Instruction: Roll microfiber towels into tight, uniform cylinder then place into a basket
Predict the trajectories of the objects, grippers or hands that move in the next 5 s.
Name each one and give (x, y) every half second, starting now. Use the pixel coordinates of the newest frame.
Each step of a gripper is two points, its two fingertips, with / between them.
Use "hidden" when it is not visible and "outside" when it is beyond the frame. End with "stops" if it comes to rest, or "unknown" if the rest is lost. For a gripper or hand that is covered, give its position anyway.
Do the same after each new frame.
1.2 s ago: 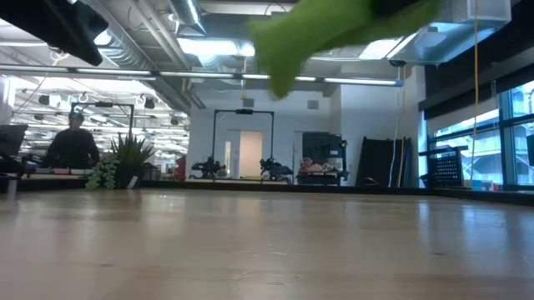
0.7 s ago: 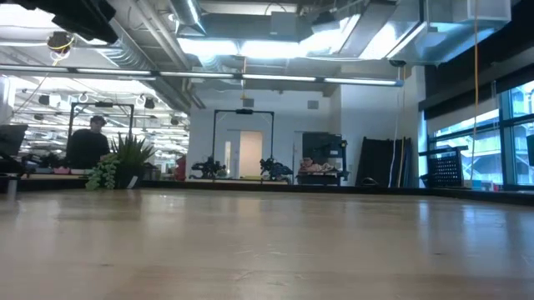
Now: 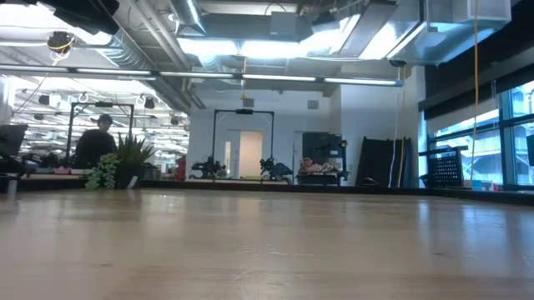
robot's left gripper: (114, 29)/(96, 16) (114, 26)/(97, 13) (115, 25)/(97, 12) (115, 25)/(97, 12) (115, 26)/(97, 12) (114, 26)/(98, 11) (141, 12)/(140, 12) outside (125, 29)/(125, 29) (123, 61)/(123, 61) (124, 63)/(123, 63)
robot's right gripper: outside outside outside outside outside outside outside outside (448, 20)/(448, 20) (455, 61)/(455, 61) (457, 58)/(454, 59)

